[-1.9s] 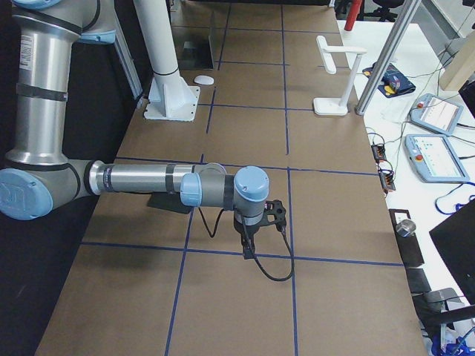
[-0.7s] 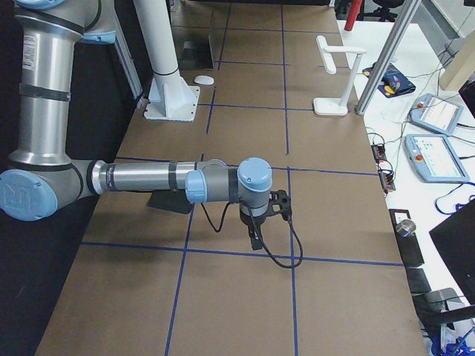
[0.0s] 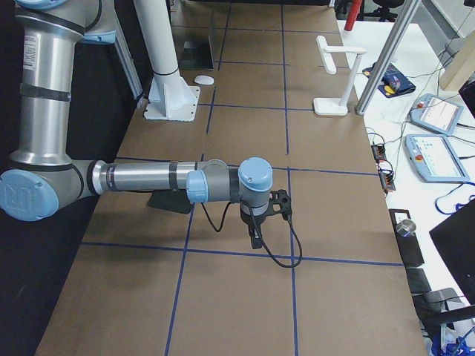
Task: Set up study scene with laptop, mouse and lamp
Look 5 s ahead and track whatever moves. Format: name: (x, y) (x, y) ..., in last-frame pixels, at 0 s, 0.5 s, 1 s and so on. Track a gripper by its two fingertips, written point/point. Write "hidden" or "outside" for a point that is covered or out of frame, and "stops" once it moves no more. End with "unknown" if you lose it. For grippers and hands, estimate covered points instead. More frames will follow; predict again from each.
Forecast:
open grey laptop: (200, 47) (200, 47) (200, 47) (200, 47) (200, 47) (200, 47) (200, 47) (201, 47) (203, 48) (215, 49) (233, 52)
robot's left gripper: outside outside/(262, 4) (262, 14)/(249, 16) (238, 17)/(223, 15) (223, 20)/(208, 16) (219, 25)/(205, 21) (218, 29)/(204, 25) (218, 31)/(205, 27) (216, 31)/(214, 30) (235, 22)/(234, 22) (248, 21)/(248, 21)

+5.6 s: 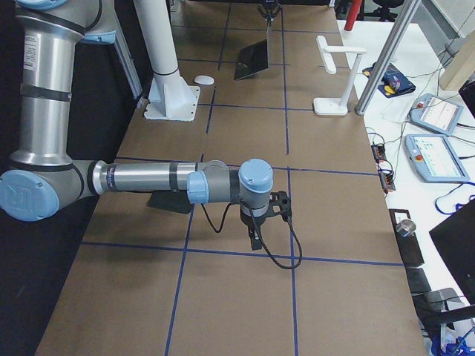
open grey laptop: (253, 54) (264, 63) (274, 72) (285, 81) stops
robot's left gripper: (267, 25)/(266, 25) (287, 33)/(286, 33) (300, 48)/(299, 48) (301, 62)/(300, 63) (302, 63)/(299, 63) (312, 53)/(298, 55) (311, 35)/(295, 37) (295, 23)/(283, 25) (280, 15)/(274, 19) (272, 11)/(268, 16) (271, 10)/(267, 15)
robot's right gripper: (250, 221)/(254, 246) (250, 221)/(255, 245) (250, 221)/(255, 245) (250, 221)/(255, 246) (250, 221)/(254, 246) (250, 221)/(255, 246) (250, 220)/(255, 245) (251, 220)/(256, 244) (255, 206)/(256, 231) (239, 191)/(236, 213) (212, 191)/(207, 213)

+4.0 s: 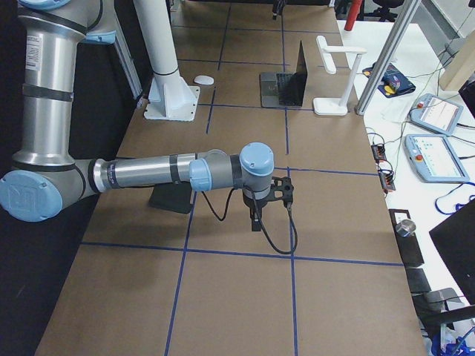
black mouse pad: (171, 198) (171, 198) (171, 198) (171, 198) (171, 198) (171, 198) (172, 198) (172, 196) (173, 194) (186, 185) (210, 171)
robot's left gripper: (279, 15)/(274, 19) (272, 11)/(267, 16) stops
robot's right gripper: (255, 204)/(256, 229) (237, 191)/(234, 214) (210, 191)/(205, 213) (196, 185)/(190, 206) (184, 196)/(179, 217) (181, 197)/(176, 217) (178, 198)/(174, 217) (177, 202)/(175, 213) (178, 206)/(178, 208) (185, 196)/(185, 197) (205, 184)/(205, 184)

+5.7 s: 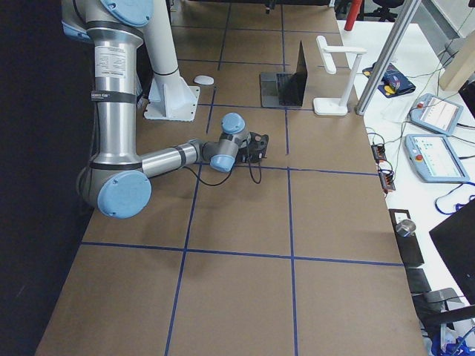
black mouse pad: (243, 151) (256, 141) (269, 131) (282, 120) (284, 123) stops
robot's left gripper: (271, 8)/(266, 13) (271, 8)/(266, 13) (271, 9)/(266, 13) (271, 9)/(267, 13) (272, 8)/(267, 12) (265, 15)/(260, 20) (251, 29)/(246, 36) (229, 49)/(225, 57) (210, 60)/(206, 69) (203, 66)/(199, 75) (201, 70)/(197, 80)
robot's right gripper: (249, 158)/(249, 158) (277, 138)/(277, 139) (289, 127)/(289, 127) (289, 124)/(289, 125) (293, 127)/(291, 140) (294, 143)/(298, 158) (277, 180)/(286, 199) (251, 210)/(260, 232) (248, 210)/(257, 233) stops

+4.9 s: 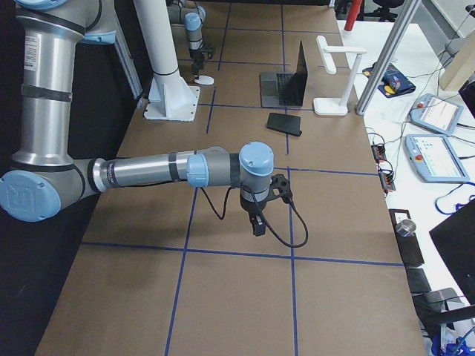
white computer mouse: (204, 80) (204, 80) (204, 80) (204, 80) (206, 79) (213, 76) (219, 72) (225, 73) (243, 86) (266, 106) (279, 116)
robot's left gripper: (201, 69)/(197, 79) (201, 72)/(198, 81) (202, 73)/(199, 82) (202, 75)/(199, 85) (203, 79)/(201, 85) (207, 74)/(205, 80) (217, 71)/(215, 77) (228, 75)/(226, 80) (245, 88)/(243, 94) (266, 107)/(265, 114) (281, 118)/(281, 126)

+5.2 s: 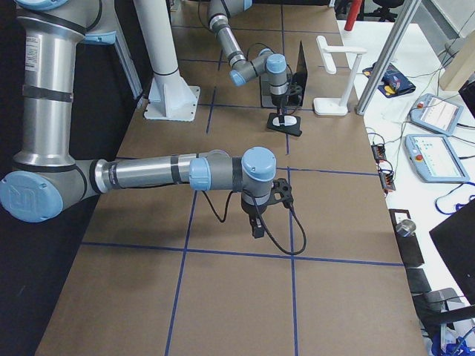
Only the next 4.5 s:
robot's left gripper: (284, 120)/(284, 127) (285, 120)/(286, 127) (285, 117)/(285, 128) (287, 113)/(287, 123) (285, 103)/(286, 112) (276, 80)/(273, 89) (271, 55)/(266, 64) (277, 27)/(269, 34) outside/(276, 1) outside

